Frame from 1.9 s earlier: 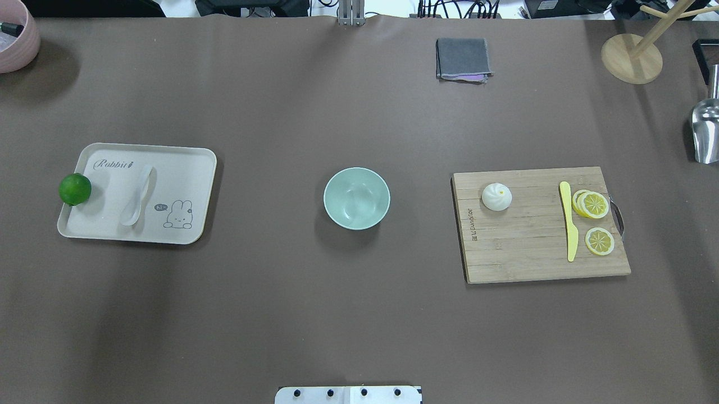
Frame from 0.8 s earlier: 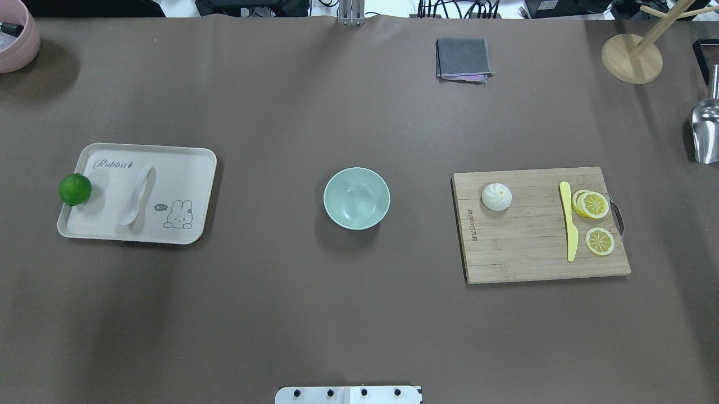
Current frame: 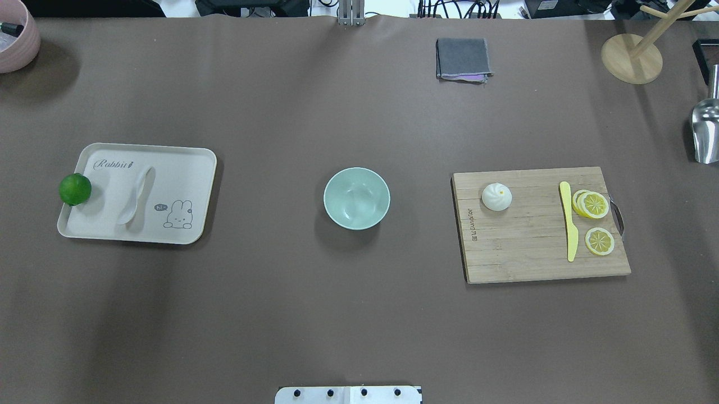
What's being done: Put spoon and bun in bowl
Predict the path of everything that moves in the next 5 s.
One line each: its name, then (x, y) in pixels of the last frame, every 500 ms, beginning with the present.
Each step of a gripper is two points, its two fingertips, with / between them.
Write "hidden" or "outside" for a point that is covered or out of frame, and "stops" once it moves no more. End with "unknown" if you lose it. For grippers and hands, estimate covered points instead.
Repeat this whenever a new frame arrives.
white ceramic spoon: (137, 199) (137, 199) (137, 199) (137, 199) (137, 199) (137, 199) (137, 199) (137, 199) (137, 199) (137, 197) (179, 186)
robot's left gripper: outside outside outside outside (8, 140)/(52, 138) (68, 149)/(109, 150) (106, 167)/(141, 171) (125, 182)/(153, 187) (133, 188)/(149, 190) (140, 187)/(147, 188) (176, 167)/(184, 168)
robot's right gripper: outside outside outside (711, 192)/outside (695, 187)/outside (637, 179)/(675, 177) (605, 183)/(641, 180) (583, 187)/(618, 183) (570, 193)/(604, 187) (566, 195)/(601, 189) (552, 197)/(587, 189)

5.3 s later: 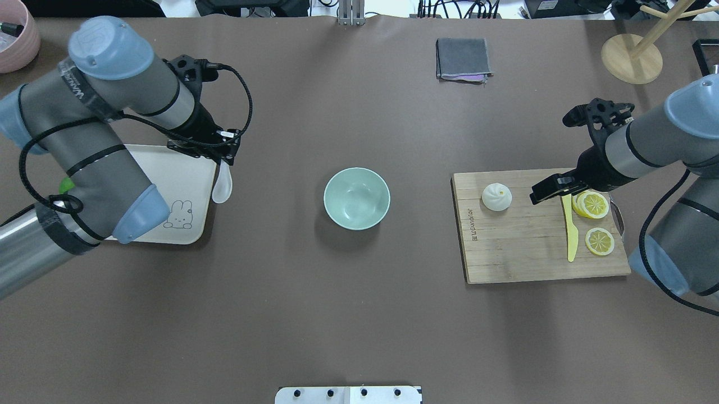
white ceramic spoon: (224, 175) (282, 174) (331, 175) (354, 182) (356, 188) stops
white steamed bun: (497, 196) (497, 196) (497, 196) (497, 196) (497, 196) (494, 195) (467, 183) (423, 184) (398, 192) (380, 201) (362, 209)
robot's left gripper: (221, 162)/(229, 162) (289, 167)/(296, 166) (340, 163)/(348, 162) (351, 173)/(358, 171) (346, 178)/(364, 176) (334, 177)/(375, 171) (310, 164)/(352, 158) (228, 145)/(271, 143) (173, 133)/(215, 134) (163, 129)/(205, 131) (98, 116)/(141, 123)
robot's right gripper: (536, 199)/(570, 191) (506, 205)/(540, 196) (498, 203)/(528, 194) (499, 204)/(519, 199) (506, 203)/(507, 203) (503, 201)/(504, 201) (482, 190)/(482, 190) (414, 195)/(415, 194) (366, 207)/(367, 207) (363, 208)/(384, 199) (421, 185)/(458, 173)

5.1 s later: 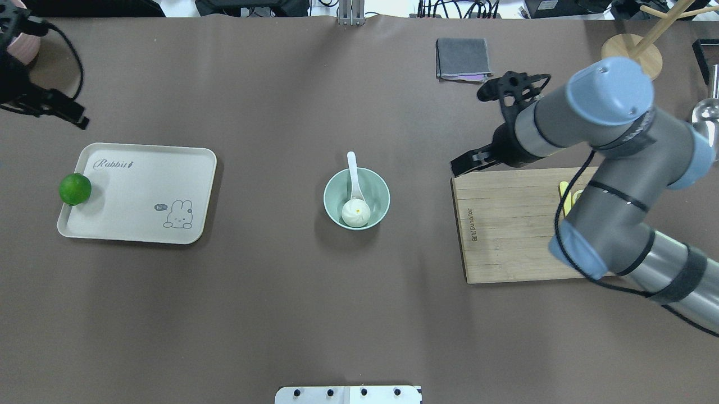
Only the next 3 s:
robot's left gripper: (54, 114)/(97, 125) outside outside outside outside outside outside
robot's right gripper: (453, 174)/(489, 164) (591, 162)/(623, 150) (711, 178)/outside outside outside stops

